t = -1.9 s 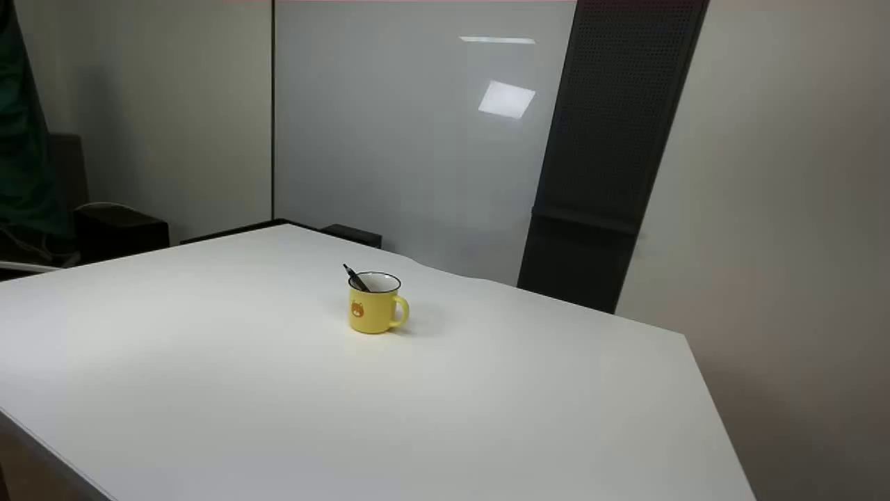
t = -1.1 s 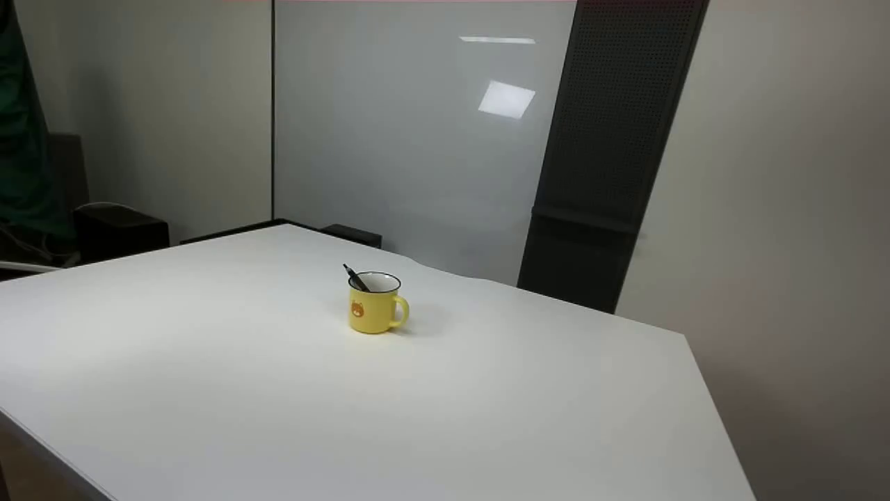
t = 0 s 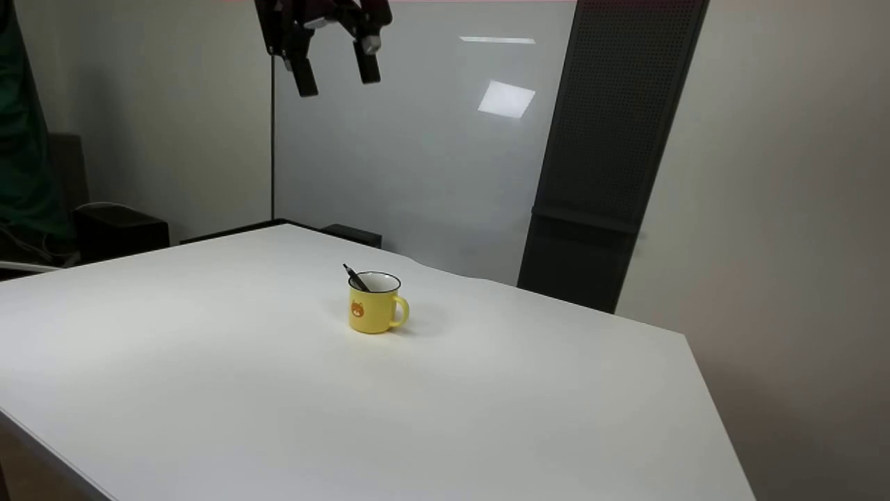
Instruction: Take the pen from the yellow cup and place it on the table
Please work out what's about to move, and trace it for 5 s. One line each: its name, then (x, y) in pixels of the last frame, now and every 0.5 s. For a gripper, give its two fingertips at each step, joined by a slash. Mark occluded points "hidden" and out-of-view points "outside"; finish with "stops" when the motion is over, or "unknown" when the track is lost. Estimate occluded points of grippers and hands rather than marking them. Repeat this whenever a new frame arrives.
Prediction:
gripper: (372, 81)/(314, 93) (372, 87)/(314, 98) (375, 141)/(337, 140) (373, 199)/(349, 189) (367, 210)/(345, 199) (361, 229)/(339, 217) (369, 248)/(350, 234) (362, 262)/(345, 248) (359, 269)/(344, 256) (357, 274)/(351, 267) (349, 271)/(348, 271)

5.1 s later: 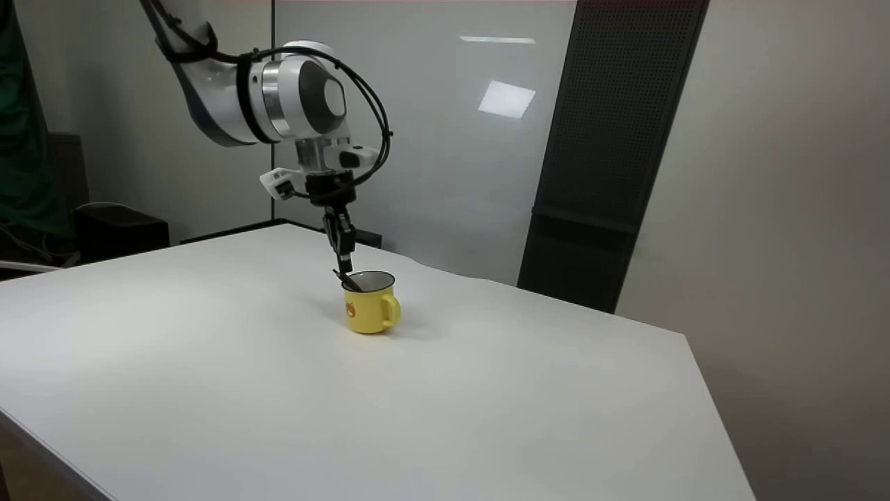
gripper: (345, 271)/(345, 271) (344, 269)/(344, 269) (349, 253)/(349, 253) (347, 245)/(343, 241) (348, 266)/(338, 254) (351, 271)/(339, 256) (351, 279)/(339, 264) (354, 276)/(341, 262) (354, 279)/(341, 264) (352, 284)/(344, 276) (350, 281)/(348, 280)

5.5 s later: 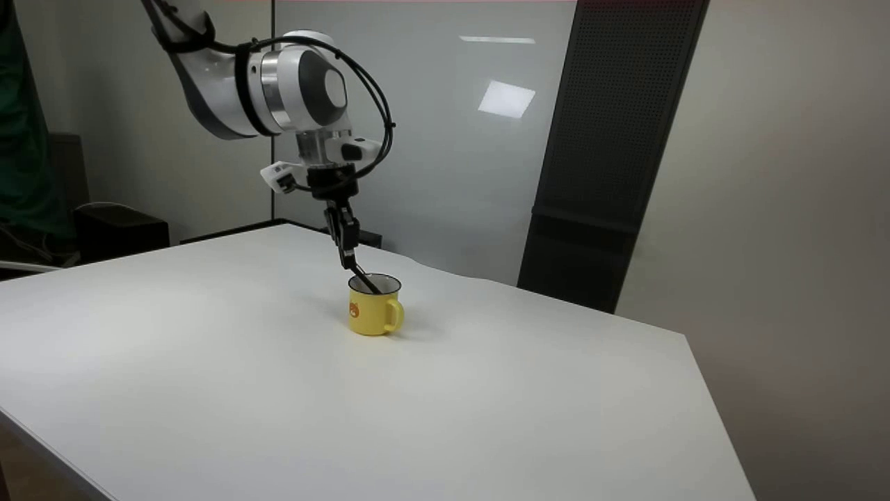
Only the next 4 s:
black pen: (366, 278) (354, 245) (345, 223) (329, 245) (306, 274) (308, 293) (324, 310) (321, 335) (321, 335)
gripper: (350, 266)/(348, 265) (341, 227)/(338, 226) (328, 205)/(324, 204) (315, 230)/(311, 229) (296, 262)/(291, 260) (300, 281)/(294, 279) (310, 308)/(305, 306) (314, 331)/(298, 325) (319, 332)/(284, 318)

